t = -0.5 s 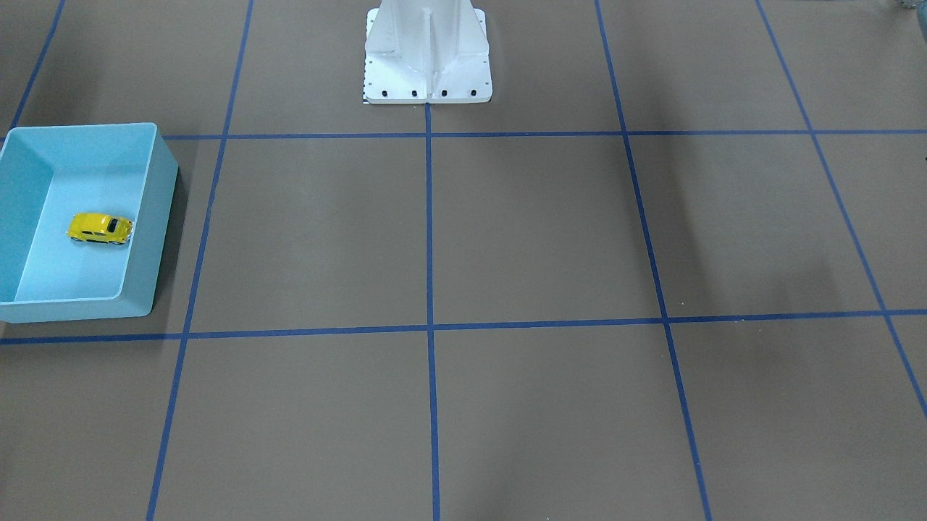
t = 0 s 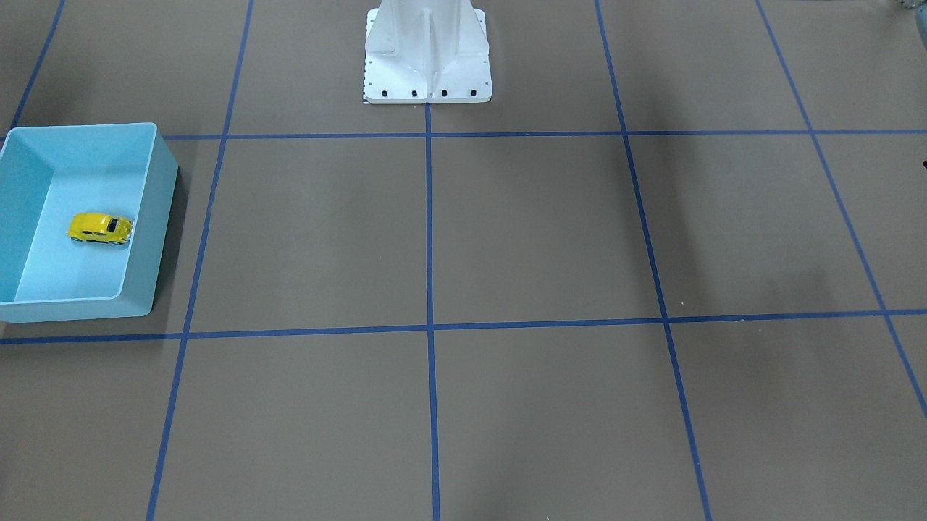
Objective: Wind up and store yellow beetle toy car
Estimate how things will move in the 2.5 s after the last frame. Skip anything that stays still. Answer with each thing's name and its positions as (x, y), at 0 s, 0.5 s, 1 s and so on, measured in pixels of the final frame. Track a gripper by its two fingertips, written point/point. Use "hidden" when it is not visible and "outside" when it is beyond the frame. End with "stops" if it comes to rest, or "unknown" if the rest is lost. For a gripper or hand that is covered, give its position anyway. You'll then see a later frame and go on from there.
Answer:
robot's left gripper: outside/(924, 172) outside/(918, 190) outside/(923, 210) stops

